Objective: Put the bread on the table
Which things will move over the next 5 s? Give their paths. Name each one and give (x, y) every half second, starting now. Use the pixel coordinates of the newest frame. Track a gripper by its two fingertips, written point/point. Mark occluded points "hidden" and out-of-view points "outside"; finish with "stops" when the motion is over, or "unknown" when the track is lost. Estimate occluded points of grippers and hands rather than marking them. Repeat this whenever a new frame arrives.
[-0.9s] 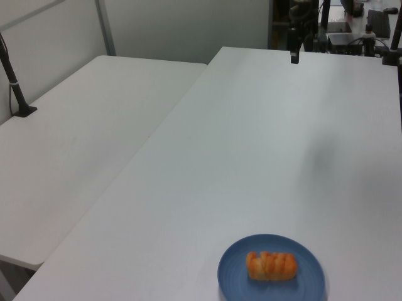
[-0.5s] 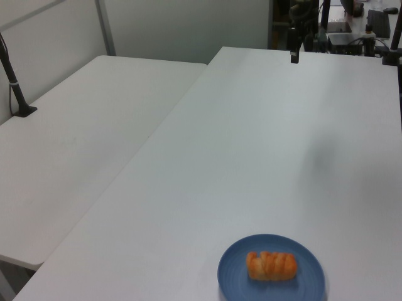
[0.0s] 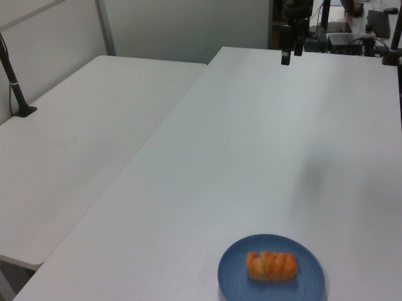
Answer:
golden bread roll: (271, 267) (271, 267) (271, 267) (271, 267) (271, 267) (271, 267) (271, 271) (265, 244) (273, 181) (283, 127) (285, 76)
gripper: (296, 56)/(284, 65) (288, 76)/(277, 85) (282, 121)/(274, 133) (267, 186)/(259, 207) (267, 225)/(261, 252) (270, 242)/(265, 272) (269, 260)/(266, 283) (261, 248)/(259, 256) (267, 186)/(267, 189) (278, 130)/(278, 132) (281, 80)/(280, 81)

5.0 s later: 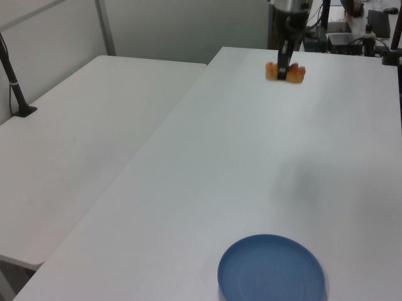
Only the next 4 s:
golden bread roll: (285, 73) (314, 53) (333, 59) (341, 76) (343, 84) stops
gripper: (282, 77)/(281, 78) (313, 52)/(312, 53) (331, 61)/(330, 63) (339, 79)/(339, 80) (340, 83)/(339, 90) (340, 80)/(339, 93) (337, 67)/(333, 79) (316, 37)/(307, 46) (310, 40)/(297, 51)

